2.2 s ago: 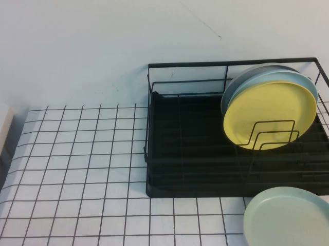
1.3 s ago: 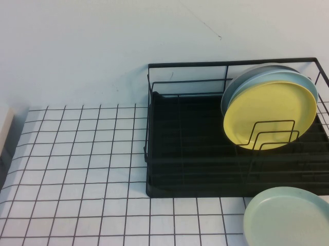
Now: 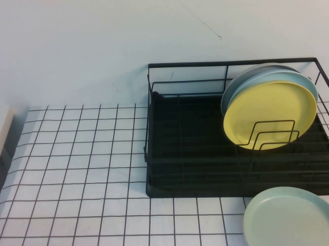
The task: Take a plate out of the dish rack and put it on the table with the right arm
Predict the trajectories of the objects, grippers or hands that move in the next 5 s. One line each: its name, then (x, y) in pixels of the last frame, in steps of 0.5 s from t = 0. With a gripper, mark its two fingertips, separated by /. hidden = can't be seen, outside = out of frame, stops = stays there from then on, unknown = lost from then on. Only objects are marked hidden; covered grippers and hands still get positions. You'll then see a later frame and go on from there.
yellow plate: (270, 115) (270, 115) (270, 115) (270, 115) (270, 115) (270, 115) (270, 115) (270, 115) (270, 115) (269, 115) (271, 96)
right gripper: outside outside outside outside outside outside outside outside (295, 101)/(306, 86) (294, 100)/(301, 91) (300, 78)/(304, 76)

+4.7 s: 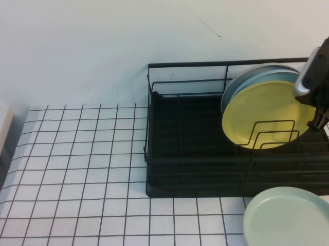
yellow plate: (269, 115) (272, 84) (280, 60) (305, 215) (301, 216) (297, 222) (291, 224) stops
right gripper: (295, 98)/(299, 94) (304, 65)/(307, 64) outside outside outside outside outside outside outside outside outside

